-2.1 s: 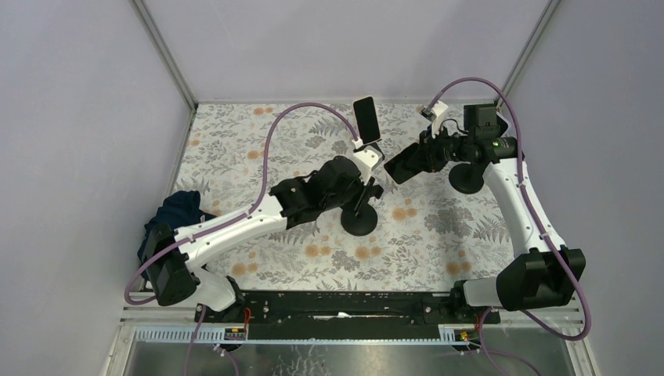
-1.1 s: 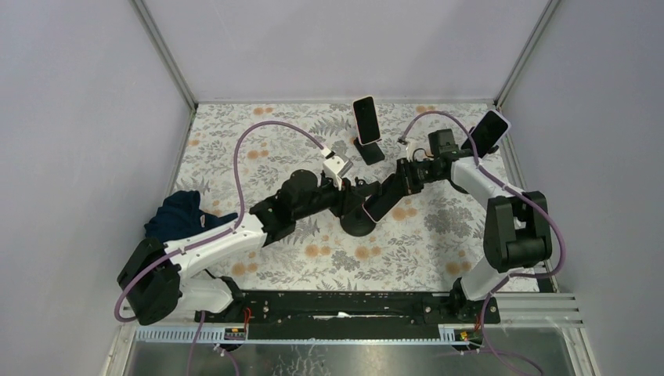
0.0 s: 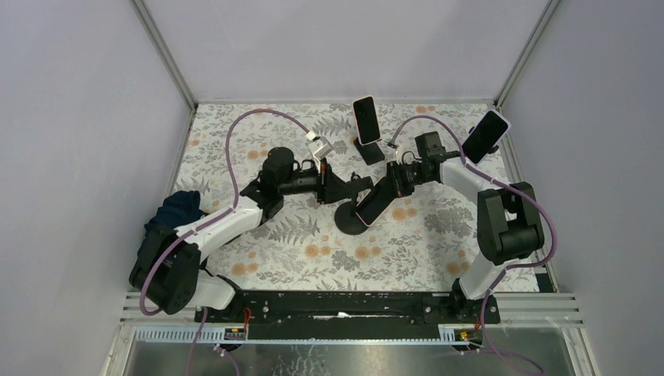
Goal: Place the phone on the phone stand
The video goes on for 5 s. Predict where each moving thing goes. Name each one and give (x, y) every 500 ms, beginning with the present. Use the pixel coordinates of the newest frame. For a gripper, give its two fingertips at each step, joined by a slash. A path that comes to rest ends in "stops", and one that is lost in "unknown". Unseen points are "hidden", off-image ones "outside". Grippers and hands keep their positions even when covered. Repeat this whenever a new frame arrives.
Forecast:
black phone with pale edge: (377, 200) (387, 198) (396, 213) (377, 206) (369, 200) (357, 197) (355, 174) (353, 172) (352, 178) stops
robot's left gripper: (352, 188)/(354, 191) (345, 186)/(349, 192) (327, 182)/(337, 196) (349, 188)/(355, 209) (373, 212)/(373, 212) (360, 209)/(360, 210) (364, 184)/(365, 185) (365, 181)/(365, 182) (341, 135)/(348, 151) (349, 157)/(354, 165) (351, 166)/(352, 172)
robot's right gripper: (377, 200)/(379, 200) (387, 199)/(389, 197) (397, 213)/(397, 211) (379, 198)/(379, 195) (373, 202)/(373, 199) (376, 189)/(377, 167) (362, 204)/(359, 192) (359, 198)/(358, 196) (360, 203)/(359, 202) stops

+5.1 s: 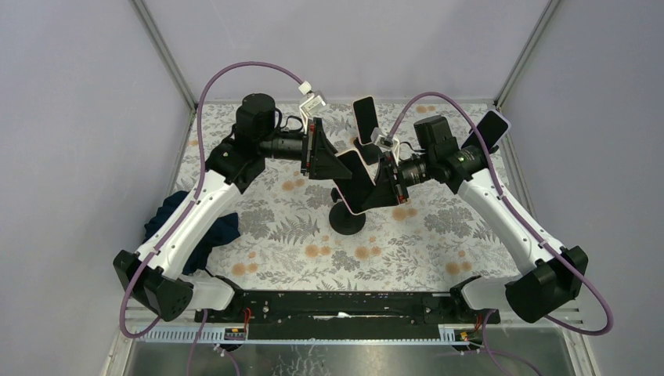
black phone with pale edge: (355, 182) (354, 181) (349, 183) (328, 183) (308, 183) (309, 200) (327, 233) (332, 226) (332, 219) stops
robot's left gripper: (351, 166)/(352, 173) (353, 172)/(353, 175) (354, 171)/(354, 172) (323, 167)/(324, 168) (307, 175)/(308, 177) (310, 194)/(310, 196) (331, 225)/(331, 227) (335, 217)/(335, 219) (332, 207)/(332, 208) (326, 205)/(326, 205) (326, 204)/(326, 204)
robot's right gripper: (361, 206)/(361, 204) (361, 206)/(361, 204) (360, 208)/(360, 206) (372, 195)/(375, 180) (356, 203)/(365, 188) (351, 200)/(356, 193) (352, 193)/(356, 188) (356, 192)/(359, 188) (355, 193)/(358, 189) (355, 194)/(358, 190) (359, 187)/(361, 185)

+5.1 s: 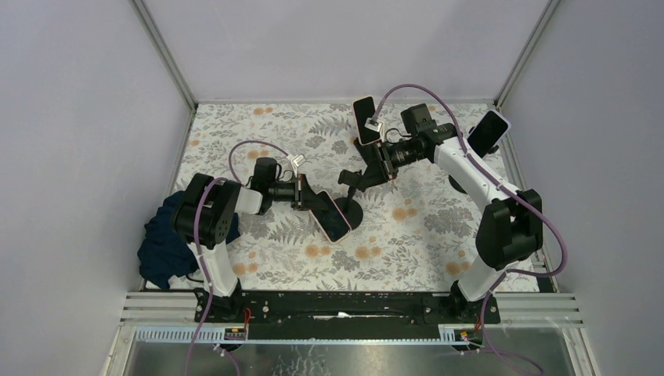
black phone with pale edge: (330, 216) (325, 210) (314, 198) (310, 178) (314, 167) (315, 168) (321, 170) (327, 176) (327, 176) (327, 176) (343, 189)
robot's left gripper: (326, 204)/(326, 204) (330, 203)/(330, 203) (312, 195)/(313, 196) (304, 168)/(305, 169) (311, 158)/(311, 159) (312, 158)/(313, 160) (319, 161)/(319, 163) (325, 167)/(325, 168) (325, 166)/(325, 168) (325, 166)/(325, 168) (341, 176)/(341, 178)
robot's right gripper: (359, 187)/(361, 185) (359, 184)/(362, 181) (362, 186)/(364, 180) (371, 187)/(379, 168) (363, 192)/(369, 181) (365, 186)/(369, 180) (365, 186)/(368, 180) (363, 188)/(369, 178) (363, 184)/(369, 173) (366, 186)/(371, 178) (370, 181)/(370, 181)

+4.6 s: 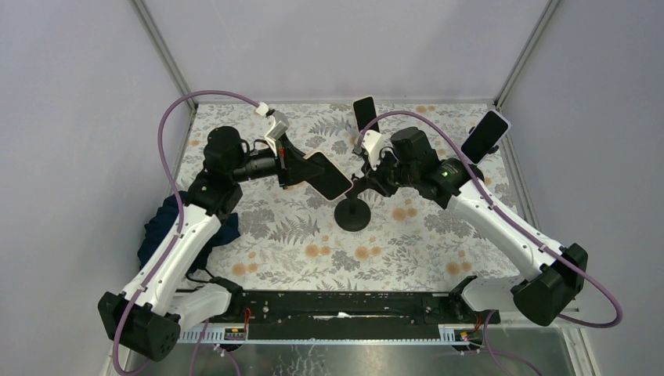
black phone with pale edge: (327, 176) (350, 194) (363, 196) (369, 194) (366, 193) (362, 192) (357, 191) (356, 188) (356, 186) stops
robot's left gripper: (325, 166)/(325, 168) (348, 184)/(348, 185) (365, 188)/(365, 189) (370, 184)/(370, 185) (362, 182)/(362, 184) (361, 183)/(361, 184) (356, 182)/(356, 183) (346, 180)/(346, 182) stops

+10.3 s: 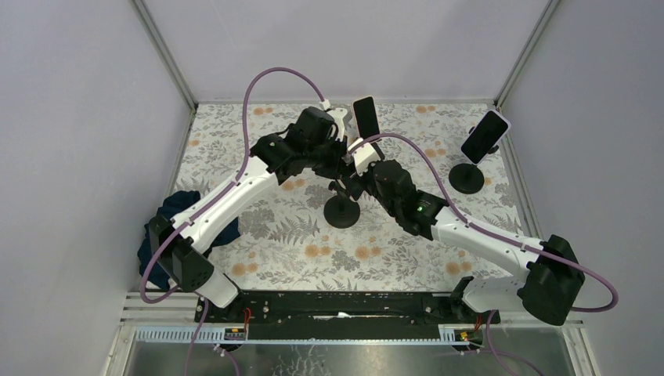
black phone with pale edge: (351, 176) (350, 176) (350, 176) (350, 175) (350, 175) (350, 175) (351, 174) (353, 174) (352, 174) (350, 169) (346, 163)
robot's left gripper: (344, 172)/(346, 172) (343, 171)/(344, 171) (342, 171)/(344, 171) (341, 170)/(343, 171) (341, 170)/(343, 170) (342, 169)/(344, 169) (343, 169)/(345, 170) (344, 170)/(345, 170) (344, 170)/(346, 170) (341, 166)/(343, 166) (337, 160)/(339, 161)
robot's right gripper: (363, 165)/(363, 165) (362, 165)/(362, 165) (359, 166)/(363, 163) (359, 166)/(363, 163) (360, 165)/(364, 162) (361, 164)/(368, 157) (363, 165)/(373, 155) (364, 166)/(376, 154) (365, 166)/(377, 154) (368, 168)/(380, 156) (372, 167)/(385, 155)

